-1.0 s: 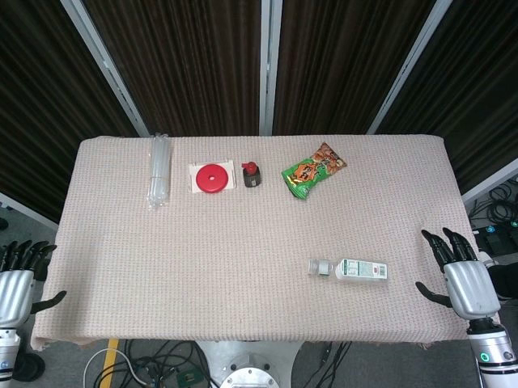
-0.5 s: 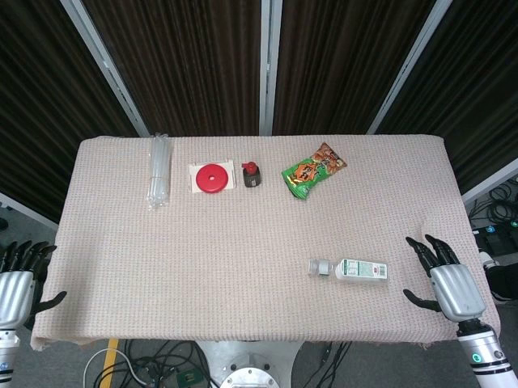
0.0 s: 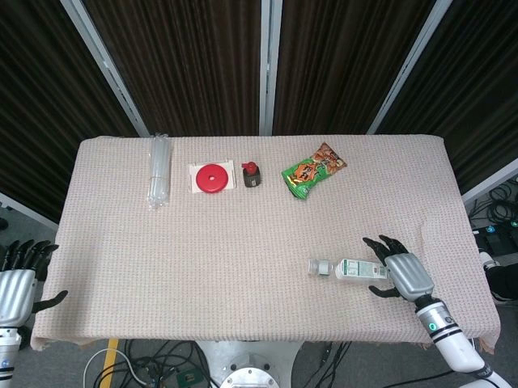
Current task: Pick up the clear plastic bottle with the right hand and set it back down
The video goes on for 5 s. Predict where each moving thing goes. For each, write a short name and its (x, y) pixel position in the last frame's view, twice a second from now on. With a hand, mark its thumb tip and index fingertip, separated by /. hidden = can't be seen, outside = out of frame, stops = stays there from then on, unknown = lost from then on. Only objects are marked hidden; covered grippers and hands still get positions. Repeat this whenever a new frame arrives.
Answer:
clear plastic bottle: (350, 270) (350, 270) (345, 265) (321, 250) (274, 252) (261, 253) (254, 251) (252, 248) (252, 254) (252, 249) (250, 253)
translucent white bottle cap: (313, 267) (313, 267) (308, 259) (280, 246) (233, 251) (219, 254) (213, 253) (210, 249) (210, 255) (210, 250) (208, 255)
left robot hand: (67, 292)/(58, 246) (67, 291)/(58, 245) (83, 282)/(78, 236) (128, 266)/(132, 220) (186, 264)/(196, 216) (209, 264)/(220, 216) (214, 265)/(225, 217) stops
right robot hand: (369, 287)/(363, 238) (360, 288)/(352, 243) (353, 280)/(347, 248) (327, 265)/(321, 237) (283, 266)/(275, 238) (270, 267)/(261, 239) (264, 265)/(255, 238) (261, 262)/(253, 234) (262, 268)/(253, 241) (262, 263)/(253, 235) (261, 267)/(252, 239)

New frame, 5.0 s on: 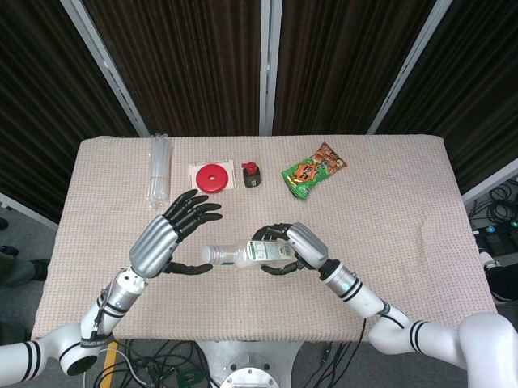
clear plastic bottle: (250, 253) (253, 253) (250, 252) (253, 252) (254, 252) (253, 252) (253, 252) (254, 251) (269, 248) (302, 242) (306, 251)
translucent white bottle cap: (208, 255) (210, 255) (208, 254) (210, 254) (211, 254) (210, 254) (208, 253) (205, 252) (190, 242) (178, 255) (181, 256)
left robot hand: (212, 266)/(222, 217) (210, 266)/(220, 217) (210, 269)/(220, 221) (206, 271)/(216, 233) (208, 265)/(218, 240) (209, 263)/(219, 242) (210, 262)/(218, 243) (208, 261)/(214, 243) (194, 253)/(198, 234) (180, 264)/(187, 249) (176, 268)/(193, 224)
right robot hand: (261, 267)/(252, 239) (263, 267)/(254, 239) (261, 265)/(252, 239) (264, 266)/(256, 238) (264, 266)/(255, 238) (264, 266)/(255, 238) (264, 266)/(255, 238) (266, 265)/(257, 237) (279, 263)/(270, 235) (312, 257)/(304, 231) (316, 261)/(308, 238)

